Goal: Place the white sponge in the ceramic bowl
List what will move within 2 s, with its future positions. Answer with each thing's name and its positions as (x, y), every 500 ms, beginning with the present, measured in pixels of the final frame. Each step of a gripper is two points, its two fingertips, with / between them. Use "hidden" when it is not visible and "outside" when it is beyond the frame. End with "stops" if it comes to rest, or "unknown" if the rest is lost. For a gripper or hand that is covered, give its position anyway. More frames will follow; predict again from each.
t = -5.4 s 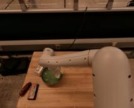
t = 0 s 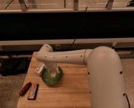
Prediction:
white sponge: (54, 72) (52, 72) (51, 72) (52, 74) (52, 75)
robot's right gripper: (55, 75)/(54, 75) (54, 76)/(50, 76) (57, 75)/(44, 76) (57, 74)/(43, 75) (58, 73)/(44, 74)

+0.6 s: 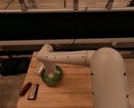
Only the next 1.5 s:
white sponge: (52, 72) (51, 72) (52, 74) (53, 75)
robot's right gripper: (55, 76)/(48, 76) (57, 75)/(43, 76) (57, 74)/(43, 75) (58, 73)/(44, 74)

